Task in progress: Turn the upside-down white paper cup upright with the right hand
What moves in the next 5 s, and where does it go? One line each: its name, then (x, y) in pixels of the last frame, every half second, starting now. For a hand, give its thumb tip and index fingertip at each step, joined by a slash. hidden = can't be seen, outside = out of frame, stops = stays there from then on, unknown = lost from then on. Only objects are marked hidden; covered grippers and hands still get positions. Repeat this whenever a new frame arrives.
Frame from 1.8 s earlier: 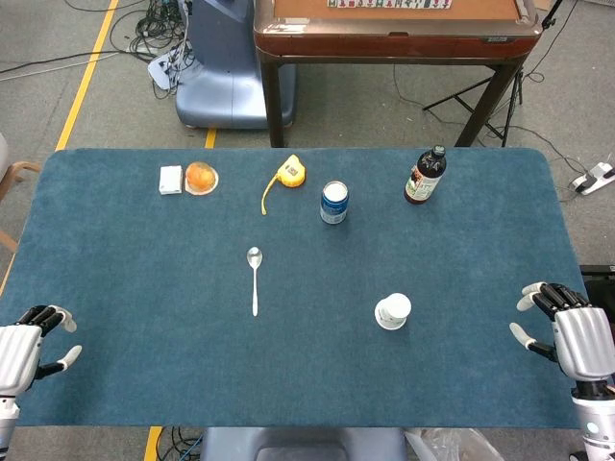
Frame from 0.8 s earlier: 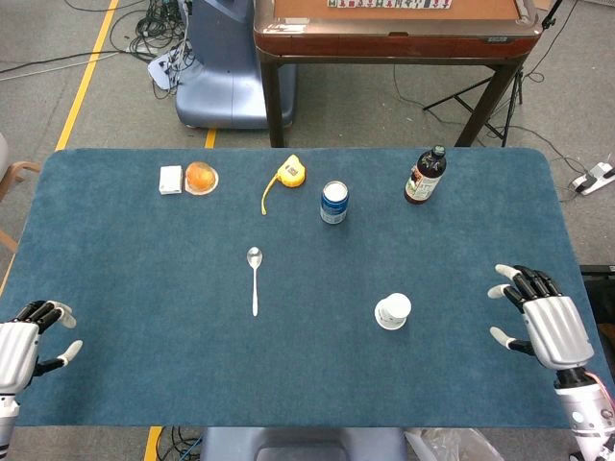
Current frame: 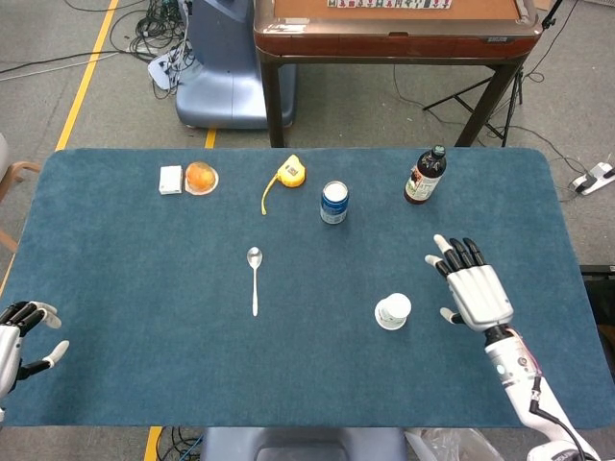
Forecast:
white paper cup: (393, 311) (393, 311) (393, 311) (393, 311) (395, 313) (391, 313) (385, 311) (383, 311) (381, 301) (379, 296) (379, 296)
right robot hand: (442, 310)/(427, 257) (421, 322)/(402, 273) (406, 326)/(386, 279) (401, 326)/(384, 286) (398, 326)/(386, 293) (396, 327)/(388, 297) (390, 325)/(387, 298) (387, 323)/(386, 297) (389, 325)/(381, 276) (400, 323)/(386, 268) (413, 310)/(392, 257)

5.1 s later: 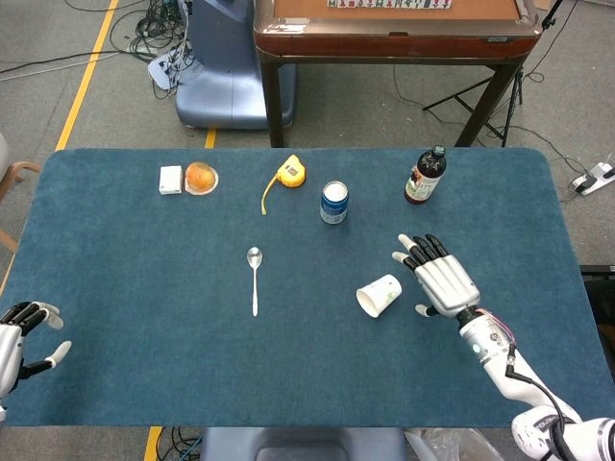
white paper cup: (379, 296) (379, 296) (379, 296) (379, 297) (379, 299) (376, 303) (370, 308) (382, 305) (385, 307) (388, 303) (392, 297)
right robot hand: (416, 307)/(393, 255) (397, 312)/(375, 267) (389, 315)/(367, 273) (385, 316)/(364, 277) (384, 316)/(366, 283) (381, 318)/(368, 290) (374, 322)/(371, 298) (386, 320)/(387, 294) (388, 321)/(389, 297) (391, 320)/(388, 288) (394, 317)/(389, 277)

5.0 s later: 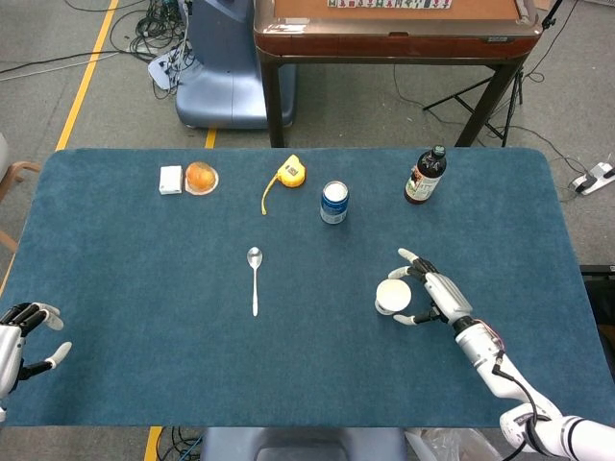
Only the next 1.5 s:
right robot hand: (394, 317)/(389, 277) (412, 315)/(406, 271) (470, 323)/(465, 275) (500, 340)/(504, 290)

